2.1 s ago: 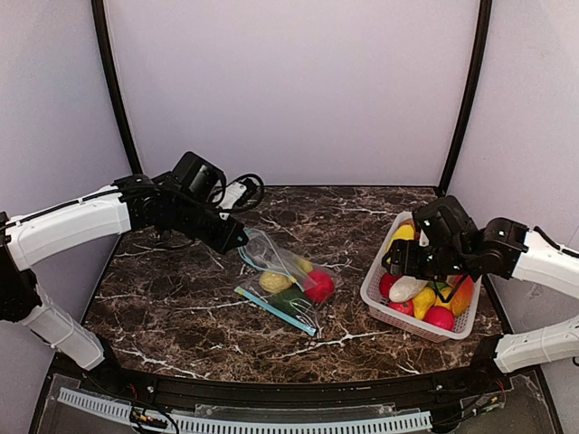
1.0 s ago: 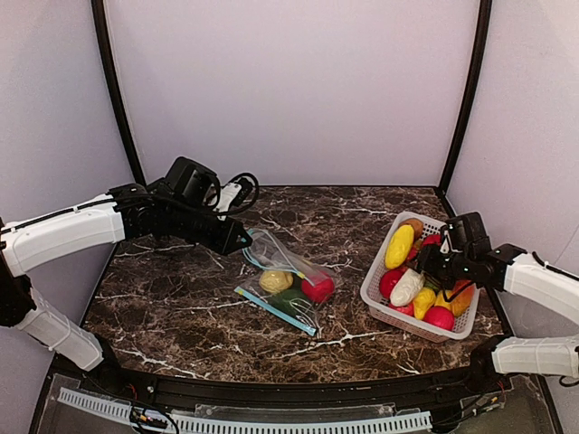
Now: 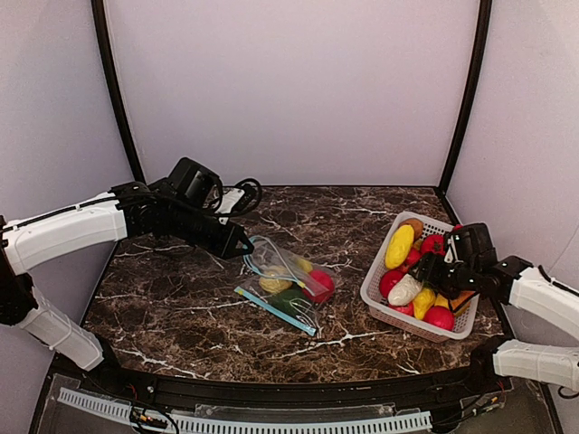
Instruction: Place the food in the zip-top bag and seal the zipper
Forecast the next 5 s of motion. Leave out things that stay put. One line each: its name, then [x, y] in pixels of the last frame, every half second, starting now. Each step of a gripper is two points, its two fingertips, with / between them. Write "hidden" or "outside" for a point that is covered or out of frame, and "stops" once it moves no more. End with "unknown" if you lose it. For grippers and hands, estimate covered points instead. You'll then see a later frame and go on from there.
clear zip-top bag with blue zipper: [281, 267] [281, 270] [280, 273] [280, 276] [280, 279] [282, 285] [288, 299] [288, 310] stops
white radish with green leaves: [411, 286] [409, 287] [408, 285] [409, 277] [408, 256] [382, 245] [312, 250] [275, 267] [273, 276] [277, 274] [278, 274]
robot's left gripper: [251, 249]/[252, 250] [252, 252]/[252, 252] [251, 255]/[251, 256] [251, 255]/[251, 256] [251, 256]/[251, 256] [259, 264]/[260, 264] [260, 283]/[260, 283] [259, 293]/[259, 293] [259, 288]/[259, 288] [260, 286]/[260, 286] [261, 283]/[261, 283]
robot's right gripper: [410, 268]/[430, 281] [403, 265]/[418, 276] [409, 262]/[419, 269] [404, 270]/[419, 281] [411, 262]/[423, 270] [373, 208]/[384, 206] [291, 224]/[308, 206] [248, 252]/[265, 228] [248, 271]/[261, 245] [254, 274]/[268, 249] [242, 253]/[260, 230]

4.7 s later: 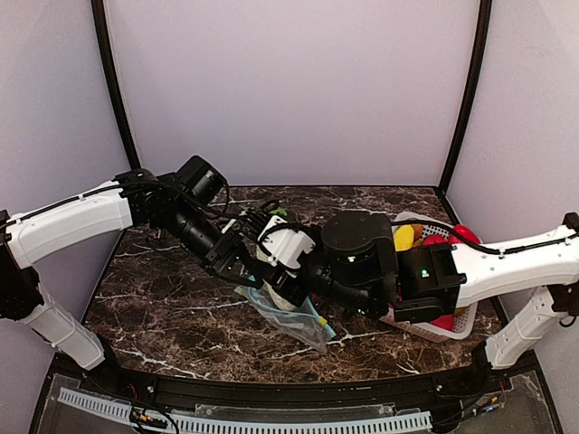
clear zip-top bag with blue zipper: [288, 311] [288, 308] [282, 303] [272, 302] [260, 300] [259, 312] [257, 320] [255, 324] [252, 331] [249, 339] [246, 344]
white radish with green leaves: [279, 273] [278, 274] [280, 289] [281, 304] [268, 308] [262, 320] [255, 332] [252, 335] [248, 341] [244, 346] [241, 350]
robot's left gripper: [261, 286]/[261, 286] [261, 282]/[261, 282] [259, 271]/[259, 271] [255, 269]/[256, 269] [254, 284]/[254, 284] [250, 298]/[250, 298] [249, 304]/[249, 305] [245, 302]/[245, 302] [242, 307]/[242, 307] [229, 326]/[229, 326] [225, 330]/[225, 330]
robot's right gripper: [250, 259]/[266, 235] [242, 261]/[259, 237] [250, 279]/[265, 254] [257, 294]/[271, 271] [263, 289]/[289, 257] [267, 307]/[292, 281] [254, 321]/[280, 298] [244, 327]/[271, 304] [237, 333]/[267, 312] [235, 347]/[265, 328] [226, 347]/[259, 327]

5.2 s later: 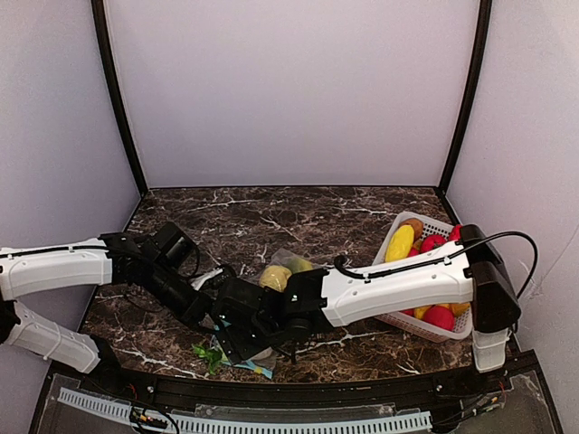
clear zip-top bag with blue zipper: [244, 346] [246, 340] [247, 335] [253, 318] [246, 319] [241, 316] [241, 314] [237, 313] stops
white radish with green leaves: [240, 353] [242, 345] [243, 336] [247, 323] [243, 329] [239, 325] [239, 324] [238, 321] stops
robot's left gripper: [224, 333]/[224, 333] [220, 328]/[220, 328] [221, 323]/[222, 323] [217, 288]/[217, 288] [216, 291]/[231, 303] [215, 303]/[230, 318] [212, 302]/[235, 317] [202, 300]/[228, 317] [207, 278]/[230, 295] [201, 267]/[221, 286] [214, 264]/[225, 277]
robot's right gripper: [227, 347]/[261, 330] [242, 346]/[273, 331] [252, 343]/[258, 340] [250, 318]/[251, 317] [254, 331]/[254, 331] [246, 323]/[247, 323] [240, 321]/[240, 321] [236, 321]/[237, 321] [242, 320]/[242, 320] [242, 321]/[242, 321] [242, 326]/[242, 326]

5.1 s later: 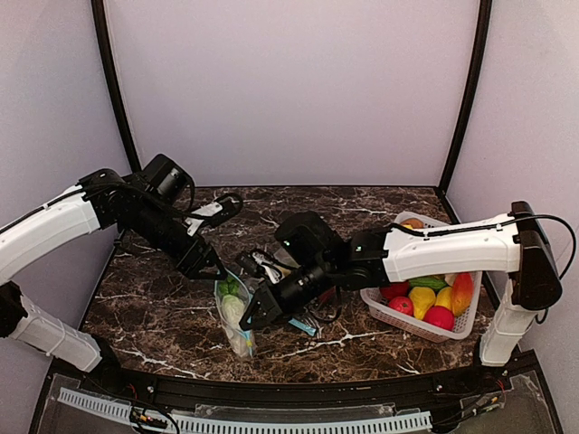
clear zip-top bag with blue zipper: [236, 312] [236, 315] [233, 314] [226, 309] [221, 320] [223, 318] [227, 320] [228, 321] [229, 321] [230, 322] [234, 328]
white radish with green leaves: [236, 319] [236, 323] [233, 322] [225, 310] [219, 322] [222, 324] [225, 327] [227, 329] [228, 330] [229, 331] [233, 335]
long yellow squash: [399, 246] [399, 246] [399, 246] [399, 246] [399, 246] [399, 246] [399, 246] [399, 246] [400, 247] [386, 242] [313, 264]
robot's left gripper: [215, 264]/[225, 276] [221, 265]/[227, 273] [224, 273]/[226, 277] [220, 275]/[220, 276] [216, 294]/[216, 294] [217, 291]/[217, 291] [218, 291]/[219, 291] [218, 291]/[219, 291] [218, 291]/[219, 291] [219, 291]/[219, 291] [225, 297]/[225, 297]
robot's right gripper: [242, 327]/[242, 327] [241, 331]/[241, 331] [241, 331]/[241, 331] [242, 321]/[253, 319] [294, 276]/[323, 271] [359, 238]/[391, 236] [402, 227]/[430, 232] [396, 233]/[418, 237] [395, 236]/[411, 240] [399, 215]/[415, 219] [290, 265]/[305, 255]

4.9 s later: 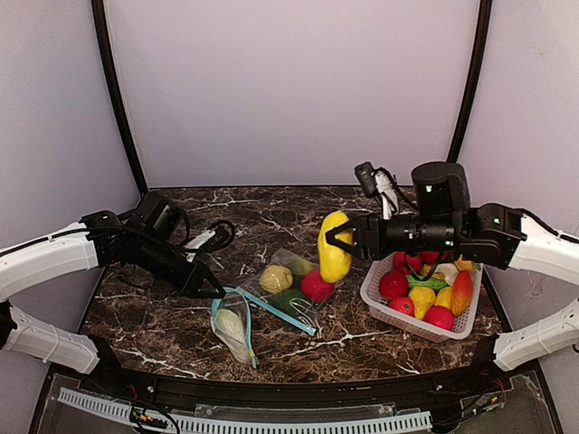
clear zip-top bag with blue zipper: [233, 325] [235, 334] [235, 340] [238, 344] [239, 347] [239, 349] [236, 346] [235, 344] [233, 343] [232, 342] [230, 328]
white radish with green leaves: [233, 333] [234, 340] [235, 346] [237, 351] [238, 355] [239, 357] [236, 354] [233, 351] [232, 350] [231, 349] [232, 343]
long yellow squash: [335, 247] [251, 312] [230, 310] [238, 334] [240, 346] [240, 350] [239, 349] [237, 349] [236, 348] [236, 345] [232, 333]
robot's left gripper: [223, 294]/[223, 295] [227, 302]/[227, 303] [226, 305]/[226, 306] [226, 305]/[226, 305] [224, 305]/[225, 305] [224, 307]/[224, 307] [221, 306]/[221, 306] [219, 305]/[219, 306] [218, 305]/[218, 305] [201, 307]/[204, 308] [200, 283]/[204, 300]
robot's right gripper: [328, 236]/[342, 231] [243, 308]/[259, 293] [218, 308]/[236, 291] [228, 335]/[244, 317] [227, 348]/[242, 331] [223, 353]/[245, 331] [244, 356]/[265, 339] [246, 380]/[261, 369] [244, 381]/[251, 375] [258, 364]/[259, 363] [257, 352]/[257, 352]

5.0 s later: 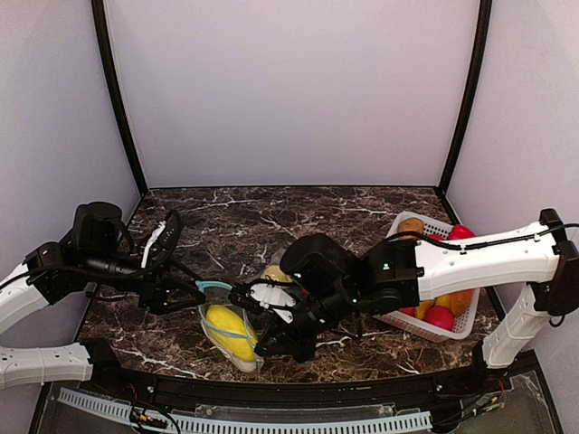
clear zip-top bag with blue zipper: [230, 327] [239, 340] [241, 340] [241, 349] [240, 356] [238, 355] [235, 352] [238, 350] [251, 343] [256, 347] [258, 347]
white radish with green leaves: [232, 343] [240, 355] [241, 356] [241, 363] [242, 367] [247, 364] [249, 358] [252, 356] [262, 351] [266, 358] [268, 357]
long yellow squash: [232, 332] [239, 339] [239, 339] [239, 343] [239, 347] [240, 349] [241, 349] [242, 349] [245, 340] stops
robot's left gripper: [201, 282]/[204, 299] [202, 241]/[207, 274] [229, 276]/[219, 307] [247, 307]/[239, 323] [244, 320]/[243, 321] [236, 328]/[236, 329] [236, 331]/[236, 331] [236, 330]/[236, 330] [243, 299]/[234, 325] [257, 304]/[251, 326] [268, 313]/[264, 327]
robot's right gripper: [257, 351]/[258, 351] [260, 349]/[260, 348] [262, 352]/[262, 352] [261, 354]/[261, 354] [265, 344]/[265, 343] [278, 344]/[281, 324] [280, 342]/[287, 317] [272, 331]/[274, 327] [270, 329]/[270, 329] stops

